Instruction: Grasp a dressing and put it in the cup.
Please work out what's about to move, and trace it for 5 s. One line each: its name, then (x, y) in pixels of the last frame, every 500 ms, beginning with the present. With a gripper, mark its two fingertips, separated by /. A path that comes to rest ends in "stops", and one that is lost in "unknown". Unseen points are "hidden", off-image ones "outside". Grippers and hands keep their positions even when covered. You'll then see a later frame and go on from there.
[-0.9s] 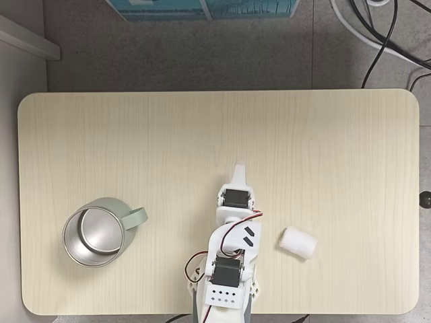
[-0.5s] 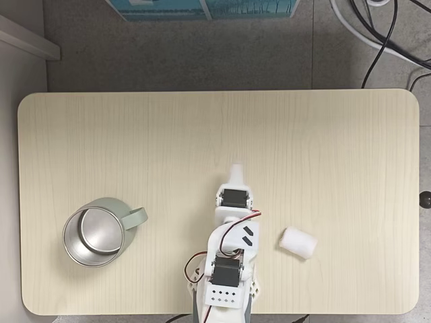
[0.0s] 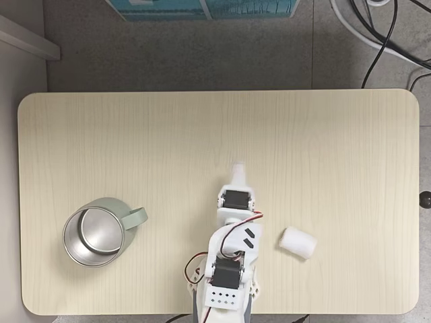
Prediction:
white rolled dressing: (298, 243) (298, 243) (298, 243) (298, 243) (298, 243) (298, 243) (301, 244) (314, 249) (320, 249) (295, 223) (210, 202)
white robot gripper: (238, 164)/(238, 161) (248, 179)/(245, 188) (289, 188)/(280, 212) (313, 195)/(301, 240) (314, 214)/(304, 252) (310, 225)/(300, 258) (306, 227)/(297, 257) (317, 236)/(309, 260) (323, 238)/(315, 259) (297, 212)/(292, 232) (205, 194)/(215, 209)

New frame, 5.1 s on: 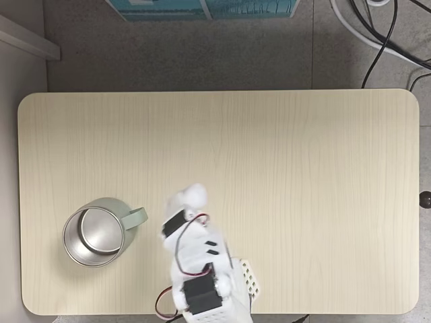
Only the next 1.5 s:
white rolled dressing: (188, 201) (127, 232) (88, 231) (88, 231)
white robot gripper: (181, 193)/(195, 208) (116, 233)/(136, 236) (77, 235)/(98, 237) (75, 235)/(99, 238)

